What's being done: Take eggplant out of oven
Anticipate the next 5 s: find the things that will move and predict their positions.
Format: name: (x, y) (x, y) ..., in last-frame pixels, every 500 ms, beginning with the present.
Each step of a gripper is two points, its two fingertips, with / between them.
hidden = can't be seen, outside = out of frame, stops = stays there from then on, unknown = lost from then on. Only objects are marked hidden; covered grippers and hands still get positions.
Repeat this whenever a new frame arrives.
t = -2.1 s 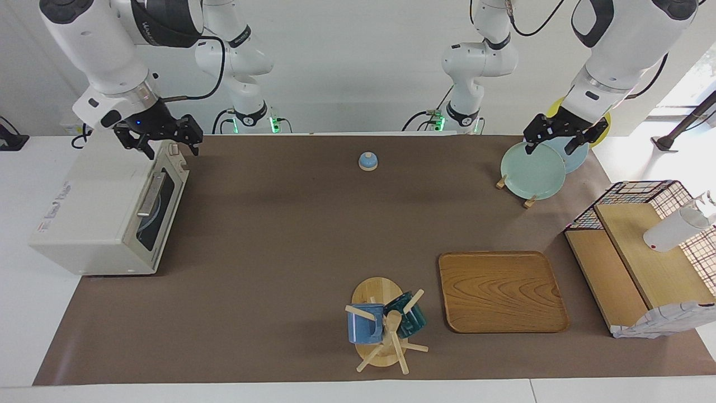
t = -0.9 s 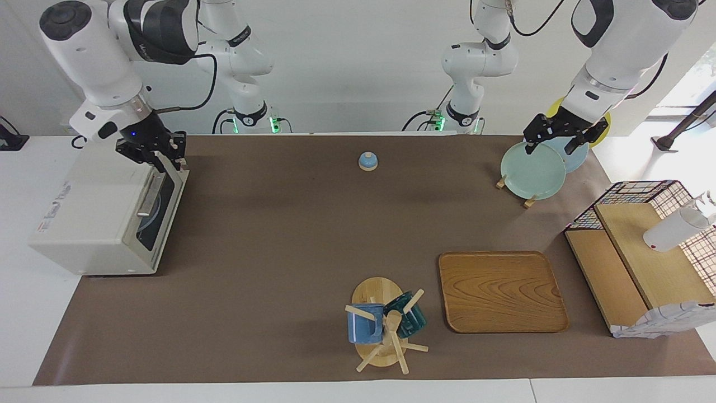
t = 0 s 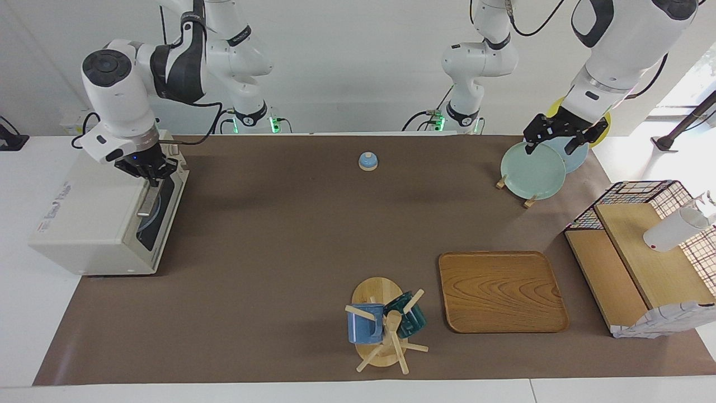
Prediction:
toaster oven door: (160, 208) (160, 208) (164, 209) (185, 217) (192, 224) stops
robot's right gripper: (154, 184)/(154, 184) (154, 188)/(155, 188) (170, 192)/(170, 192) (212, 212)/(212, 212) (225, 227)/(226, 227) (236, 225)/(236, 225) (204, 211)/(210, 211) (191, 215)/(207, 214) (192, 214)/(207, 212) (190, 210)/(205, 209) (185, 211)/(200, 209)

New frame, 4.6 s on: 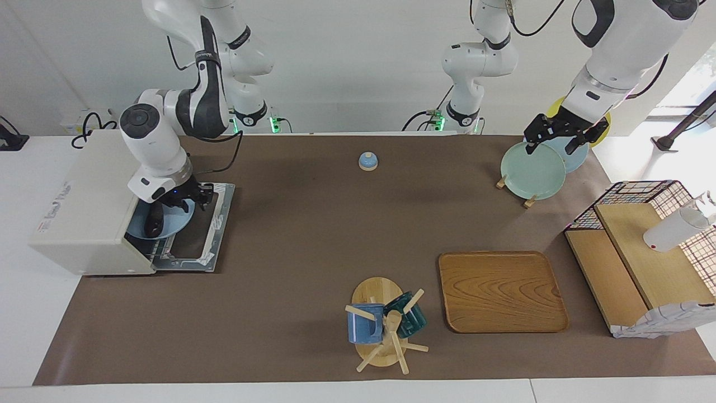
light blue plate: (161, 212) (161, 212) (163, 213) (177, 218) (266, 200) (356, 206) (373, 216) stops
dark purple eggplant: (153, 213) (153, 213) (156, 214) (184, 213) (259, 203) (355, 208) (372, 216) stops
robot's left gripper: (531, 151)/(568, 151) (531, 151)/(568, 151) (531, 151)/(568, 151) (530, 151)/(567, 151) (531, 151)/(567, 151) (537, 151)/(573, 150) (539, 152)/(575, 150) (540, 152)/(575, 150) (484, 175)/(514, 165) (398, 212)/(422, 198) (372, 238)/(392, 221)
robot's right gripper: (187, 210)/(203, 209) (187, 212)/(202, 210) (192, 212)/(202, 211) (207, 209)/(208, 209) (319, 188)/(320, 188) (393, 202)/(394, 203) (402, 214)/(404, 214) (371, 214)/(376, 214) (265, 210)/(265, 210) (234, 222)/(234, 222) (231, 223)/(231, 223)

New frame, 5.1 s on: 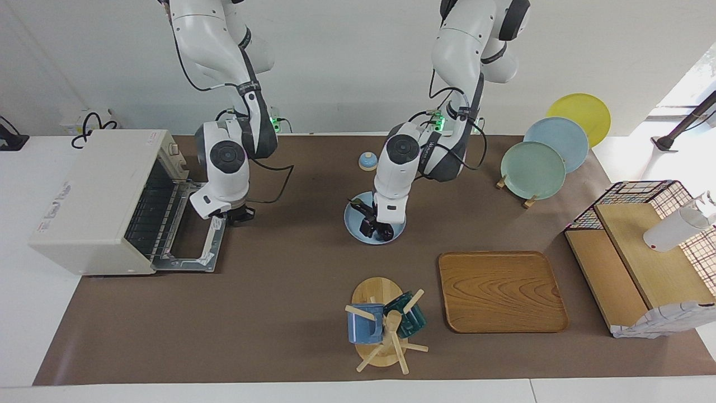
toaster oven door: (195, 226) (195, 226) (178, 214) (171, 212) (163, 209) stops
dark purple eggplant: (374, 218) (374, 218) (384, 218) (431, 243) (479, 269) (502, 283) stops
robot's left gripper: (370, 237)/(390, 221) (369, 232)/(382, 221) (381, 228)/(390, 221) (462, 241)/(474, 237) (493, 276)/(505, 274) (503, 289)/(516, 289) (498, 294)/(510, 294) (497, 294)/(519, 294) (523, 255)/(558, 254) (547, 176)/(583, 174) (538, 146)/(573, 143)
robot's right gripper: (230, 223)/(230, 223) (226, 222)/(227, 222) (200, 207)/(201, 207) (160, 193)/(160, 193) (154, 159)/(154, 159) (180, 165)/(184, 164) (171, 165)/(203, 163) (166, 164)/(205, 162) (159, 162)/(199, 161) (154, 155)/(195, 154) (153, 153)/(194, 152)

